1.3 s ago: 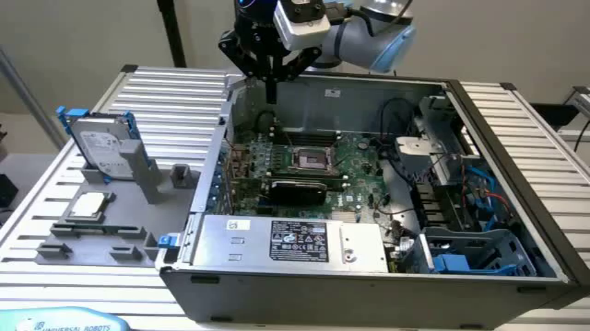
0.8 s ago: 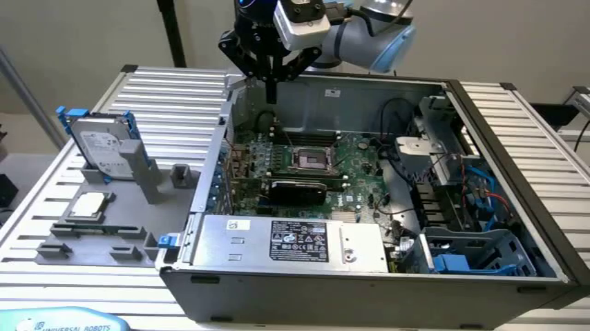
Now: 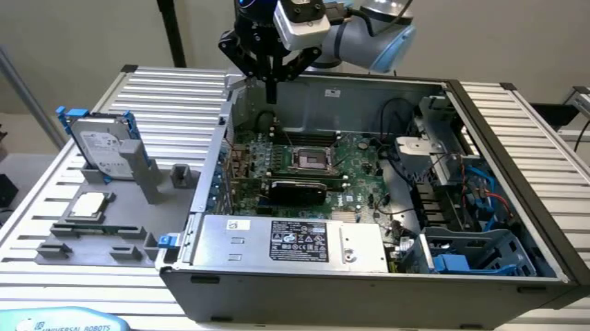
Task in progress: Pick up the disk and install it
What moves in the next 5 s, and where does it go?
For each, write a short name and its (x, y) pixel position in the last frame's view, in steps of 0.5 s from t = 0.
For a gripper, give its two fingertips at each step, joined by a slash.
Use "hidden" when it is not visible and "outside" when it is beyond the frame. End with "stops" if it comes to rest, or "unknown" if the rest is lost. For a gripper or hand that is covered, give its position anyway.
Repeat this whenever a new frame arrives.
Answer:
gripper: (272, 101)/(272, 101) (269, 101)/(268, 101) (253, 101)/(253, 101) (238, 100)/(237, 100) (222, 99)/(222, 99) (207, 97)/(206, 97) (191, 95)/(191, 95) (176, 93)/(176, 93) (161, 91)/(161, 91) (144, 90)/(144, 90) (130, 89)/(129, 89)

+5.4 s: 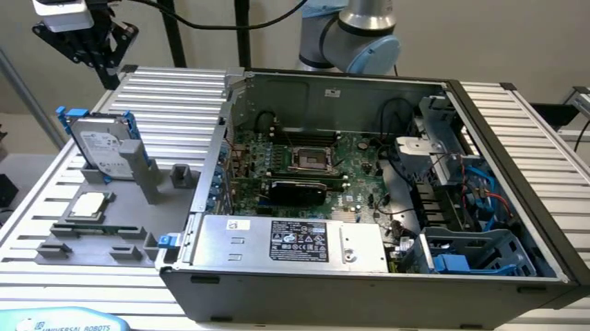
gripper: (118, 88)/(117, 88) (103, 88)/(102, 88) (87, 88)/(87, 88) (73, 89)/(72, 89) (65, 90)/(65, 90) stops

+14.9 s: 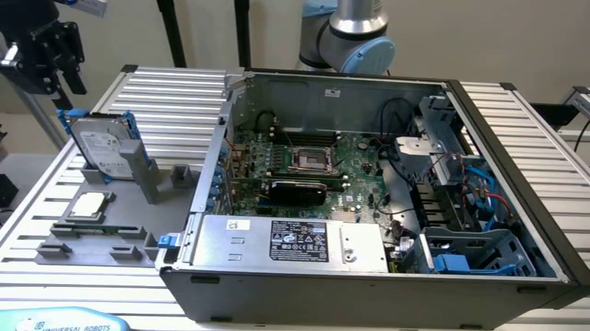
gripper: (79, 97)/(69, 108) (81, 94)/(66, 110) (82, 96)/(67, 112) (83, 98)/(69, 115) (86, 103)/(71, 119) (88, 107)/(74, 124) (90, 111)/(77, 128) (92, 116)/(79, 132) (94, 120)/(81, 137) stops

